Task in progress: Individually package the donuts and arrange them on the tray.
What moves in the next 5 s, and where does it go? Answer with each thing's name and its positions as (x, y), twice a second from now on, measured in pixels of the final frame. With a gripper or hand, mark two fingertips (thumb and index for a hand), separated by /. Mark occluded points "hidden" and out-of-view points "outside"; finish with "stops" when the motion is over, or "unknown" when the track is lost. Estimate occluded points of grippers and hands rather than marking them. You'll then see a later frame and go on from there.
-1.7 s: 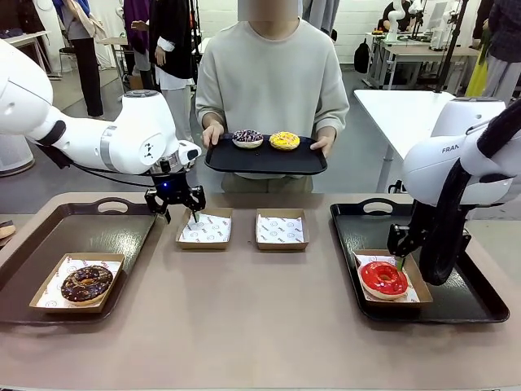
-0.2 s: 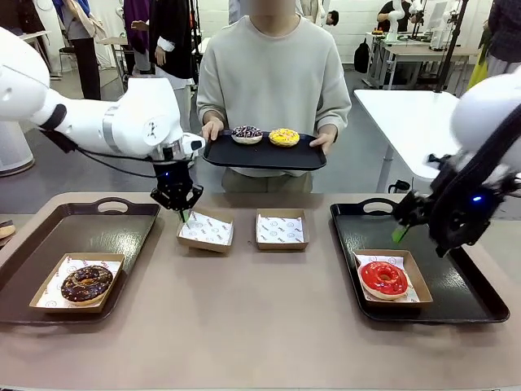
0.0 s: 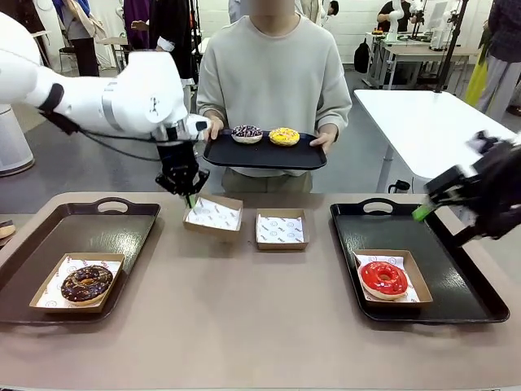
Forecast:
paper-lined cardboard box: (213, 217) (227, 198) (240, 178) (241, 179) (242, 179) (242, 180) (242, 180) (242, 180) (231, 171) (179, 164) (132, 175)
chocolate donut with colorful sprinkles: (247, 134) (248, 136) (249, 138) (248, 152) (247, 166) (244, 175) (243, 178) (243, 178) (233, 170) (184, 164) (139, 177)
yellow frosted donut: (284, 137) (285, 138) (286, 138) (284, 139) (283, 139) (281, 140) (279, 141) (272, 141) (269, 141) (273, 139) (279, 138)
small black serving tray: (265, 149) (266, 150) (267, 151) (266, 151) (266, 152) (265, 153) (263, 154) (256, 154) (252, 154) (255, 152) (260, 151)
hand on the left: (213, 138)/(205, 141) (231, 140)/(234, 140) (248, 142)/(262, 138) (251, 152)/(266, 151) (253, 162)/(270, 164) (265, 154)/(263, 162) (223, 147)/(214, 151) (202, 146)/(194, 150) (200, 146)/(192, 149) (204, 145)/(196, 148) (211, 144)/(203, 147)
hand on the right: (310, 144)/(323, 153) (311, 144)/(324, 154) (311, 144)/(325, 155) (309, 144)/(323, 155) (308, 144)/(321, 155) (307, 145)/(320, 155) (304, 146)/(318, 155) (298, 146)/(312, 155) (295, 145)/(309, 155) (298, 144)/(312, 153) (305, 143)/(318, 153)
robot's left gripper: (191, 205)/(191, 205) (208, 174)/(208, 174) (216, 169)/(216, 169) (219, 167)/(219, 167) (219, 167)/(219, 167) (219, 167)/(219, 167) (219, 167)/(219, 167) (219, 167)/(219, 167) (215, 163)/(215, 163) (155, 148)/(155, 148) (99, 161)/(99, 161)
robot's right gripper: (457, 241)/(421, 216) outside outside outside outside outside outside outside outside (451, 173)/(430, 135) (378, 168)/(345, 147)

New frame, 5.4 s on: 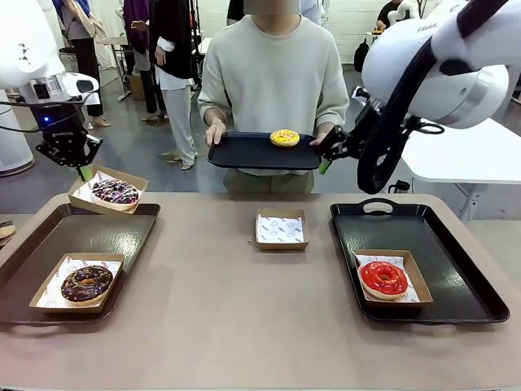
paper-lined cardboard box: (108, 191) (104, 193) (104, 193) (98, 203) (95, 206) (98, 212) (101, 218) (105, 222) (108, 222) stops
chocolate donut with colorful sprinkles: (115, 194) (112, 196) (112, 196) (104, 205) (103, 208) (105, 213) (107, 219) (111, 223) (114, 224) stops
robot's left gripper: (85, 178)/(85, 178) (80, 182)/(80, 182) (81, 182)/(81, 182) (75, 191)/(75, 191) (73, 196)/(73, 196) (77, 206)/(77, 207) (83, 208)/(82, 208) (84, 210)/(83, 210) (88, 211)/(87, 211) stops
robot's right gripper: (359, 182)/(323, 170) (354, 188)/(318, 177) (355, 189)/(319, 177) (348, 188)/(312, 179) (323, 194)/(289, 187) (322, 206)/(289, 199) (325, 217)/(292, 211) (325, 216)/(291, 211) (327, 223)/(294, 220) (323, 226)/(291, 224) (322, 225)/(290, 223)

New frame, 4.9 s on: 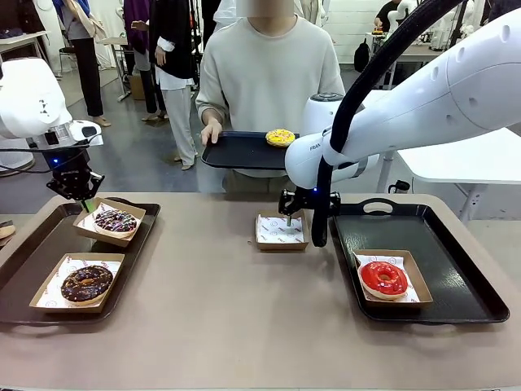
paper-lined cardboard box: (282, 229) (282, 229) (282, 229) (284, 230) (287, 221) (281, 184) (276, 156) (272, 146) (274, 154) (278, 159) (277, 159)
yellow frosted donut: (280, 138) (279, 138) (279, 138) (279, 138) (279, 138) (279, 138) (278, 138) hidden (275, 140) (274, 140) (266, 132)
hand on the left: (214, 143)/(204, 146) (213, 143)/(204, 146) (213, 143)/(204, 146) (213, 143)/(204, 146) (213, 143)/(204, 146) (213, 142)/(204, 145) (219, 134)/(207, 140) (240, 123)/(231, 131) (276, 135)/(288, 136) (277, 138)/(290, 139) (281, 123)/(277, 136)
robot's left gripper: (88, 211)/(88, 211) (90, 212)/(90, 212) (102, 210)/(75, 212) (99, 211)/(74, 212) (102, 207)/(68, 209) (88, 179)/(63, 196) outside outside stops
robot's right gripper: (322, 225)/(290, 223) (323, 226)/(291, 223) (311, 229)/(303, 228) (312, 229)/(307, 228) (310, 227)/(309, 227) (304, 189)/(304, 189) (304, 149)/(303, 149) (300, 143)/(299, 143) (301, 150)/(301, 150) stops

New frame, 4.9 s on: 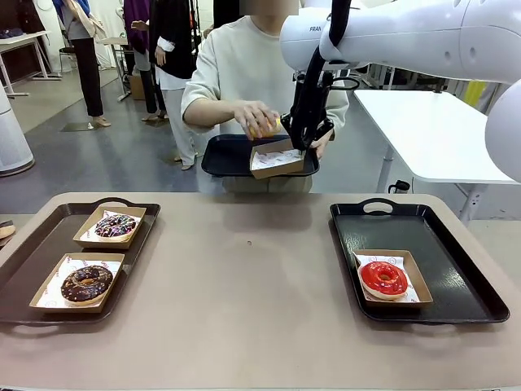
paper-lined cardboard box: (277, 159) (277, 162) (277, 160) (277, 160) (283, 156) (364, 141) (396, 158) (396, 190) (395, 193) (394, 197) (393, 201)
yellow frosted donut: (264, 125) (274, 159) (274, 160) (274, 160) (278, 155) (355, 141) (387, 159) (389, 191) (388, 195) (386, 199) (385, 204)
small black serving tray: (260, 155) (263, 156) (260, 156) (253, 155) (246, 156) (253, 154) (281, 148) (320, 139) (348, 133) (376, 127) (398, 128)
hand on the left: (278, 116)/(275, 129) (292, 147)/(287, 165) (260, 125)/(247, 134) (201, 148)/(194, 153) (194, 150)/(186, 153) (198, 149)/(192, 154) (229, 147)/(224, 154) (278, 144)/(274, 152) (327, 143)/(322, 150) (376, 141)/(369, 148) (408, 143)/(402, 151)
hand on the right: (310, 147)/(318, 159) (310, 147)/(320, 157) (309, 147)/(317, 156) (303, 147)/(311, 157) (296, 147)/(306, 156) (296, 144)/(310, 153) (312, 136)/(325, 142) (336, 125)/(345, 126) (348, 120)/(355, 120) (360, 115)/(365, 114) (373, 116)/(379, 116)
robot's right gripper: (302, 154)/(302, 153) (302, 153)/(302, 153) (302, 153)/(302, 153) (302, 153)/(302, 153) (309, 147)/(308, 147) (389, 116)/(388, 116) (427, 156)/(426, 156) (416, 186)/(416, 186) (414, 192)/(413, 192) (414, 192)/(413, 192) (415, 196)/(415, 196)

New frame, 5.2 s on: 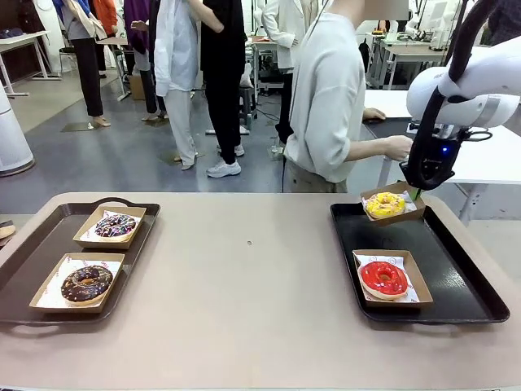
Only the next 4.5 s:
paper-lined cardboard box: (392, 203) (391, 214) (390, 219) (389, 223) stops
yellow frosted donut: (385, 206) (384, 216) (383, 221) stops
small black serving tray: (405, 129) (431, 143) (442, 147) stops
hand on the left: (416, 144)/(411, 154) (433, 153)/(433, 162) (440, 156)/(443, 165) (440, 156)/(445, 165) (441, 156)/(446, 165) (443, 156)/(447, 165) stops
hand on the right: (379, 119)/(386, 119) (402, 126)/(410, 126) (409, 130)/(418, 129) (411, 131)/(420, 129) stops
robot's right gripper: (414, 199)/(413, 199) (413, 208)/(412, 208) (411, 214)/(411, 214) (422, 213)/(398, 210) (427, 205)/(400, 202) (462, 205)/(432, 192) (516, 201)/(512, 171) outside outside outside

